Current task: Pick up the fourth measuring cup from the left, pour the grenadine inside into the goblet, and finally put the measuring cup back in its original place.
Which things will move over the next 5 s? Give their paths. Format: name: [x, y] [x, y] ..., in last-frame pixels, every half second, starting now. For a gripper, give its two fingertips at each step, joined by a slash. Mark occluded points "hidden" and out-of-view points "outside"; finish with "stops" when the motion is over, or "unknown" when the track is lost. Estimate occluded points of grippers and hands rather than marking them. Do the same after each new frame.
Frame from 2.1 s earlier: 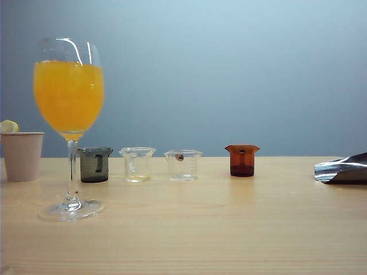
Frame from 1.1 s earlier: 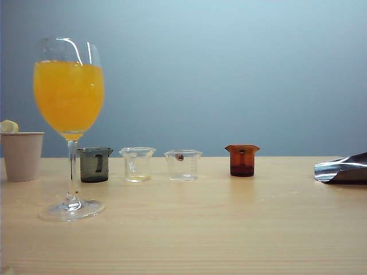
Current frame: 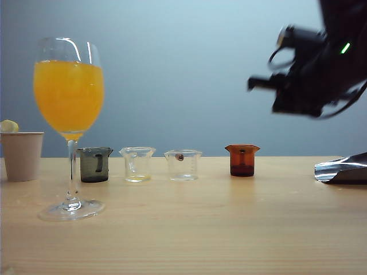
amber measuring cup: [242, 160] [242, 160] [242, 160] [242, 160] [242, 153] [231, 105] [216, 55] [174, 38] [141, 25] [125, 15] [114, 14]
robot's right gripper: [269, 113]/[271, 113] [237, 150]/[266, 152] [221, 161]/[257, 161] [222, 167]/[258, 169] [231, 167]/[253, 168] [215, 115]/[236, 117] [196, 64]/[216, 68] [150, 45]/[173, 52] [109, 33]/[133, 36] [109, 32]/[132, 31] [101, 34]/[121, 23]

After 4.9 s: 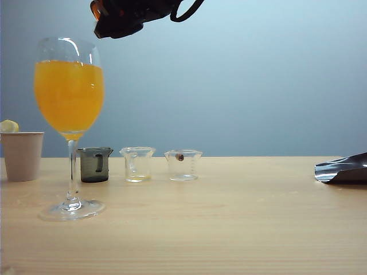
amber measuring cup: [115, 13] [113, 18] [106, 22] [104, 23] [100, 19] [94, 13] [87, 9] [85, 6] [85, 1] stops
robot's left gripper: outside outside outside [10, 6]/[10, 6] [10, 6]/[10, 6] [8, 8]/[8, 8] [4, 11]/[4, 11] stops
robot's right gripper: [100, 32]/[120, 24] [107, 38]/[124, 24] [98, 47]/[114, 31] [99, 52]/[113, 32] [97, 46]/[108, 23] [91, 42]/[100, 18] [87, 39]/[93, 12] [87, 33]/[92, 6] [87, 29]/[91, 1] stops

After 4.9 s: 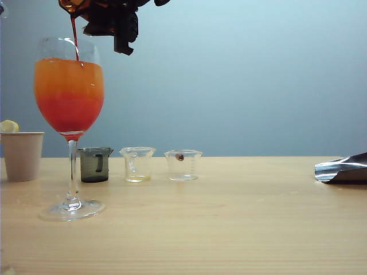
robot's left gripper: [4, 11]/[4, 11] [4, 11]/[4, 11] [3, 1]/[3, 1] outside stops
robot's right gripper: [89, 30]/[90, 0] [88, 21]/outside [76, 15]/outside [77, 8]/outside [76, 7]/outside [74, 0]/outside outside outside outside outside [78, 6]/outside

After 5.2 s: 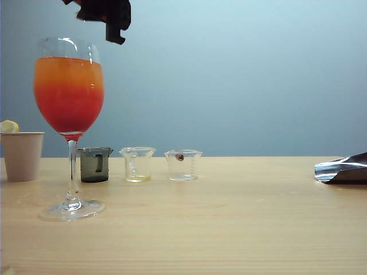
amber measuring cup: [85, 0] [81, 3] hidden [220, 16] [245, 87] [254, 133] [251, 158] [245, 161] [243, 163] [247, 164] [248, 164]
robot's right gripper: [81, 16]/outside [80, 13]/outside outside [203, 27]/[220, 36] [239, 94]/[258, 96] [236, 151]/[255, 151] [236, 165]/[255, 163] [232, 172]/[251, 170] [224, 172]/[258, 170] [229, 173]/[264, 174] [232, 169]/[269, 170]

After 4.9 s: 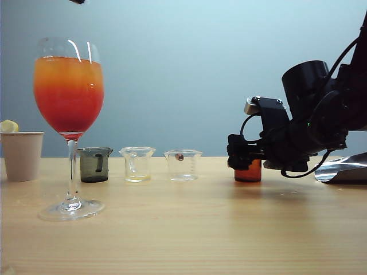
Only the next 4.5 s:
robot's left gripper: outside outside outside outside outside [24, 45]/[24, 45] [35, 86]/[35, 86] [34, 101]/[34, 101] [15, 94]/[15, 94] outside
robot's right gripper: [229, 164]/[265, 166] [245, 158]/[284, 161] [276, 117]/[279, 117] [316, 56]/[318, 57] [362, 48]/[364, 48] outside outside outside outside outside

